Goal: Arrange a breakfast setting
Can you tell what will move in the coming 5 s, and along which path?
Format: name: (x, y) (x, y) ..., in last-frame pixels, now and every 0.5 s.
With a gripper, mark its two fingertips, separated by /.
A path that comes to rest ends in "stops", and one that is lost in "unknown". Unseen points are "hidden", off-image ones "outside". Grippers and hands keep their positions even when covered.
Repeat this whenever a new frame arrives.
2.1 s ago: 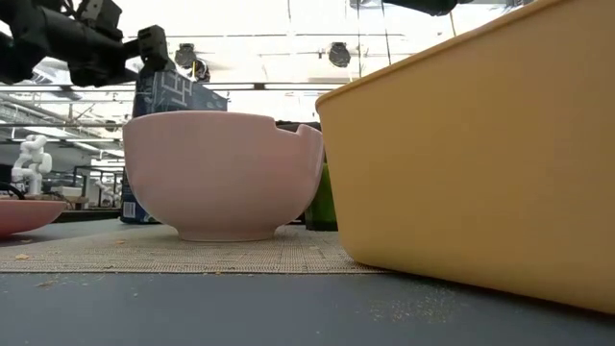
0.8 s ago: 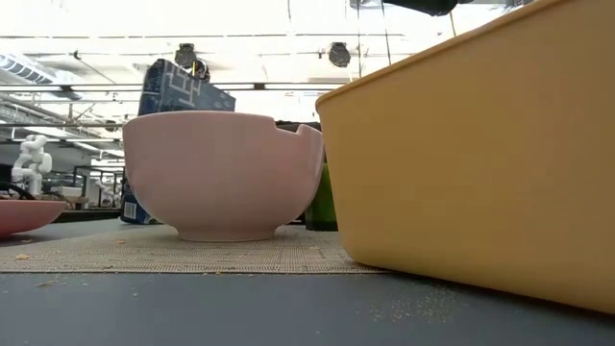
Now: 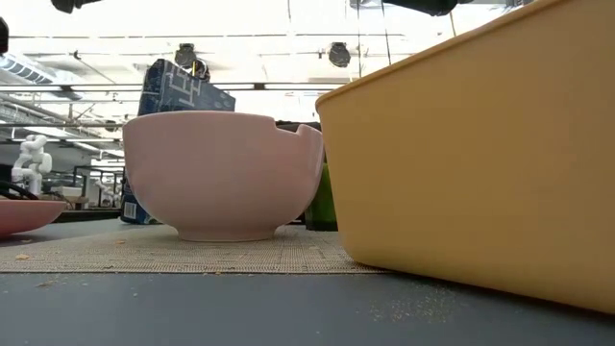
pink plate: (17, 216) (17, 216) (17, 216) (17, 216) (17, 216) (20, 217) (27, 218) (34, 219) (35, 174) (36, 129) (55, 78)
robot's left gripper: outside (106, 108)/(100, 70) (54, 173)/(37, 171) (62, 197)/(27, 212) (51, 212)/(19, 222) (48, 216)/(30, 221) (41, 218)/(36, 218) (27, 216)/(23, 216) (20, 196)/(18, 196) (15, 172)/(14, 172) (8, 136)/(7, 135)

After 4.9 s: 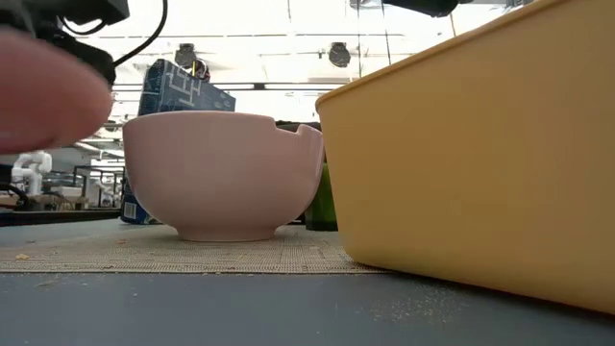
pink plate: (37, 92) (131, 19) (247, 3) (337, 26) (420, 56) (421, 56) (422, 59) (422, 64) (422, 69) (421, 75) (423, 76)
robot's left gripper: outside (134, 60)/(133, 59) (244, 37)/(244, 36) (340, 55)/(340, 54) (348, 96)/(349, 95) (347, 97)/(348, 97) (349, 95)/(350, 94) stops
robot's right gripper: outside outside outside outside outside outside/(428, 26) (427, 15)/(433, 44) (429, 25)/(432, 38) (432, 37)/(433, 41) stops

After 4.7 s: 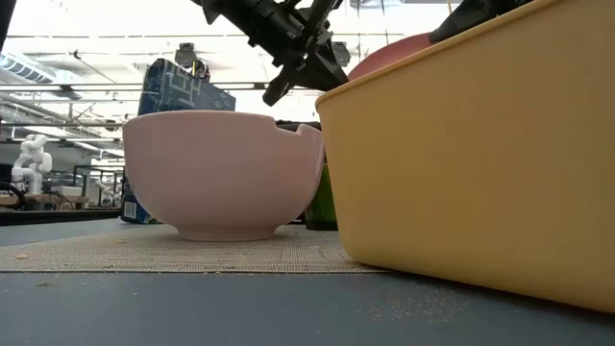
robot's right gripper: (432, 34)/(433, 39) (432, 34)/(433, 39) (433, 34)/(434, 39) (457, 40)/(458, 44) (473, 66)/(474, 67) (468, 85)/(468, 86) (466, 147)/(467, 148) (470, 168)/(470, 168) (470, 168)/(470, 168) (467, 164)/(472, 171) (440, 86)/(447, 101)

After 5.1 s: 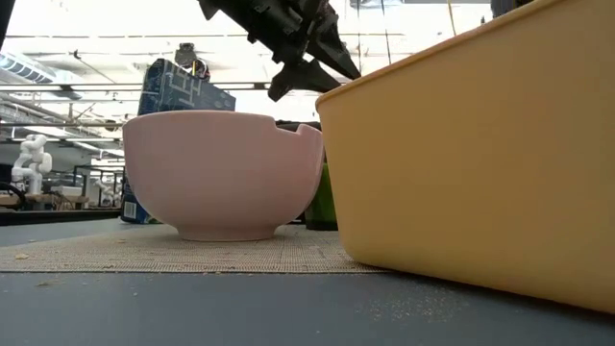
robot's left gripper: (348, 94)/(359, 79) (346, 48)/(354, 26) (286, 33)/(291, 19) stops
robot's right gripper: (435, 65)/(442, 82) (408, 23)/(415, 42) (359, 66)/(368, 79) (337, 106)/(347, 113) (336, 118)/(343, 123) (341, 128)/(348, 131) (343, 129)/(348, 132) (345, 131)/(348, 132) (345, 132)/(347, 132) (348, 117)/(350, 118) (362, 65)/(364, 66)

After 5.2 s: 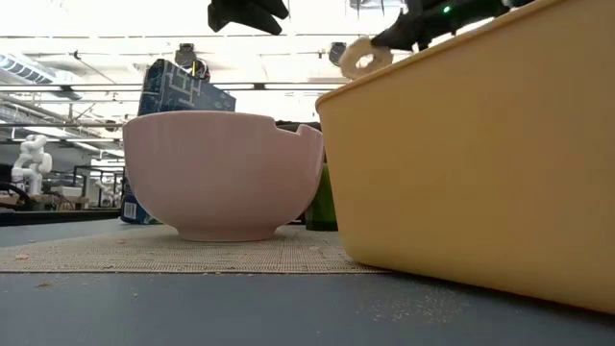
robot's right gripper: (373, 44)/(374, 47) (420, 58)/(420, 63) (455, 132)/(454, 138) (467, 159)/(466, 165) (463, 168)/(462, 175) (458, 170)/(456, 184) (440, 148)/(438, 170) (441, 42)/(421, 77) outside/(462, 20) outside/(497, 11) outside/(533, 37)

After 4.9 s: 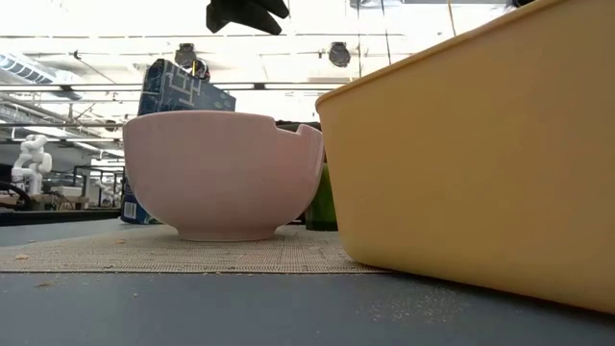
robot's left gripper: (281, 33)/(287, 18) (281, 33)/(287, 18) (281, 33)/(287, 18) (281, 33)/(287, 18) (281, 33)/(287, 18) (281, 33)/(287, 18) (282, 33)/(288, 17) (282, 33)/(288, 17) (284, 31)/(289, 16) outside outside
robot's right gripper: outside/(528, 36) outside/(541, 77) outside/(557, 67) (606, 35)/(583, 50) (596, 41)/(591, 44) outside outside outside outside outside outside

